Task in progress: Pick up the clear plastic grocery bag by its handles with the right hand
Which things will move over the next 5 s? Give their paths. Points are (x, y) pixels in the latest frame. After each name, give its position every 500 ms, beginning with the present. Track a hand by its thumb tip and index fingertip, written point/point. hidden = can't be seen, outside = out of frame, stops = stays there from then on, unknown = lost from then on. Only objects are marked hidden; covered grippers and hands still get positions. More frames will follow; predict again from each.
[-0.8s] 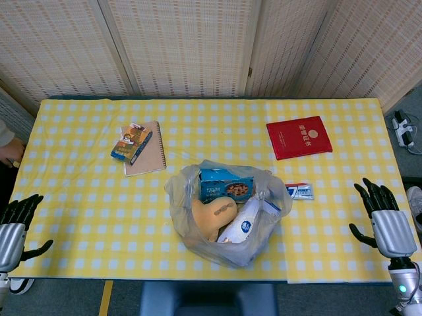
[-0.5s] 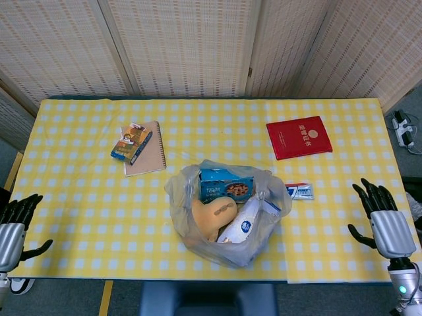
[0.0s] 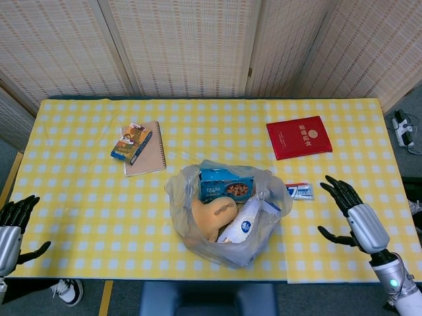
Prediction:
clear plastic grocery bag: (228, 213) (228, 213) (228, 213) (226, 213) (225, 213) (223, 214) (223, 214) (224, 215) (224, 214) (222, 213) (218, 214)
white tissue pack: (244, 224) (244, 224) (244, 224) (244, 224) (244, 225) (243, 227) (242, 228) (242, 229) (241, 230) (240, 232) (236, 234)
left robot hand: (50, 242)/(40, 197) (49, 242)/(39, 197) (49, 242)/(39, 197) (50, 243)/(40, 198) (48, 243)/(38, 199) (45, 243)/(33, 199) (43, 244)/(29, 199) (40, 244)/(25, 199) (37, 244)/(22, 199) (35, 244)/(19, 199) (33, 244)/(16, 199)
right robot hand: (318, 227)/(320, 183) (293, 239)/(289, 177) (288, 248)/(278, 184) (276, 249)/(260, 186) (261, 247)/(241, 187) (246, 244)/(222, 187) (230, 243)/(206, 188) (215, 243)/(188, 188) (202, 241)/(175, 187) (192, 236)/(164, 182) (183, 231)/(154, 175)

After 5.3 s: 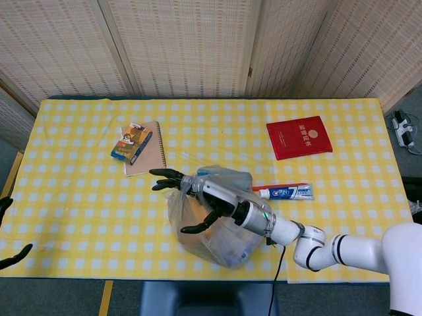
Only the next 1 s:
clear plastic grocery bag: (215, 215) (212, 205) (214, 197)
orange plush toy: (202, 220) (191, 213) (190, 202)
blue cookie box: (224, 186) (224, 183) (226, 176)
white tissue pack: (234, 236) (223, 232) (220, 224)
right robot hand: (181, 230)/(150, 171) (191, 191)/(175, 153) (198, 162)/(199, 146)

